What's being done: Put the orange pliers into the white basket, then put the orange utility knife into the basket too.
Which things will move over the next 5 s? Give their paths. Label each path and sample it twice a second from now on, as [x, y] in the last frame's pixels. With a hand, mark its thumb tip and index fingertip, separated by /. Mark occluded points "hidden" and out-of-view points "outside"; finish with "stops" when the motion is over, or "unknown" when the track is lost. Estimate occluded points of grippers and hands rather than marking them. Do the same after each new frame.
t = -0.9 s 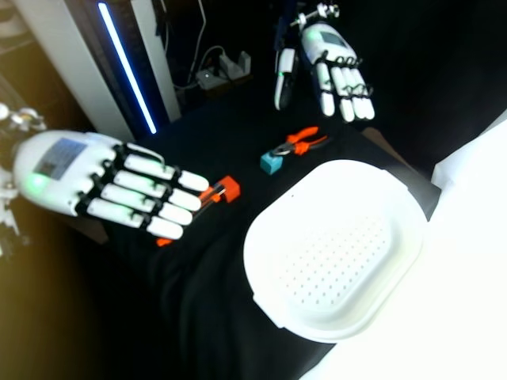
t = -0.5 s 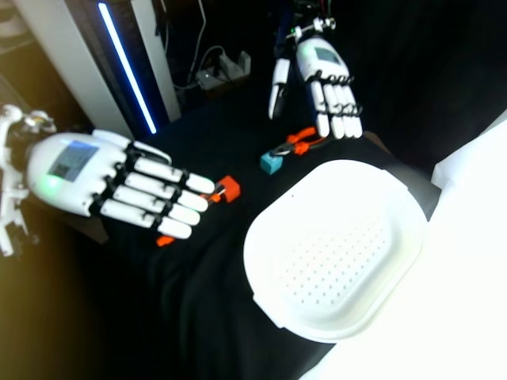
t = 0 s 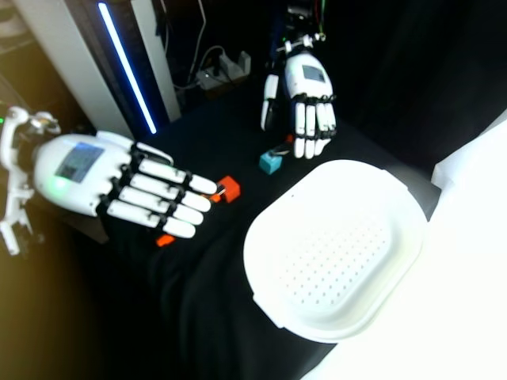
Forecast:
orange pliers: [298, 143] [307, 126] [316, 108] [325, 90] [326, 151] [326, 212] stops
orange and black utility knife: [189, 215] [189, 215] [189, 215] [189, 215] [189, 215] [189, 215] [180, 216] [170, 218] [160, 220] [221, 232] [282, 243]
left robot hand: [172, 161]/[215, 189] [173, 163]/[217, 189] [174, 164]/[219, 188] [175, 165]/[220, 188] [175, 167]/[221, 188] [176, 169]/[223, 189] [178, 174]/[218, 187] [180, 178]/[214, 185] [182, 182]/[209, 183] [246, 190]/[270, 186] [311, 198]/[331, 188]
right robot hand: [264, 129]/[299, 156] [279, 129]/[309, 144] [294, 130]/[319, 131] [310, 130]/[330, 119] [304, 164]/[348, 183] [298, 198]/[367, 247] [299, 158]/[367, 194] [300, 118]/[366, 140] [302, 78]/[366, 87] [300, 81]/[364, 93] [298, 84]/[363, 98]

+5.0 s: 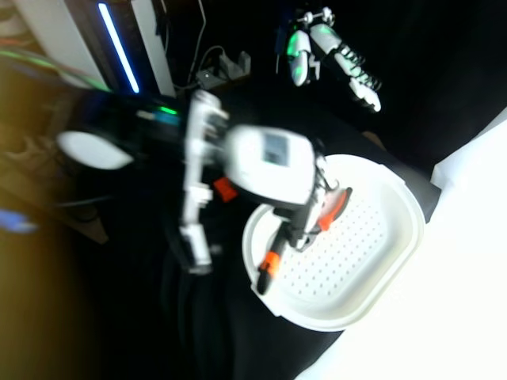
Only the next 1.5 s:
orange and black utility knife: [282, 243] [295, 250] [286, 254] [286, 254]
left robot hand: [311, 198]/[331, 188] [323, 178]/[375, 174] [257, 119]/[334, 128] [147, 117]/[221, 117]
right robot hand: [298, 84]/[363, 98] [295, 87]/[356, 104] [295, 85]/[360, 100] [302, 68]/[377, 70]

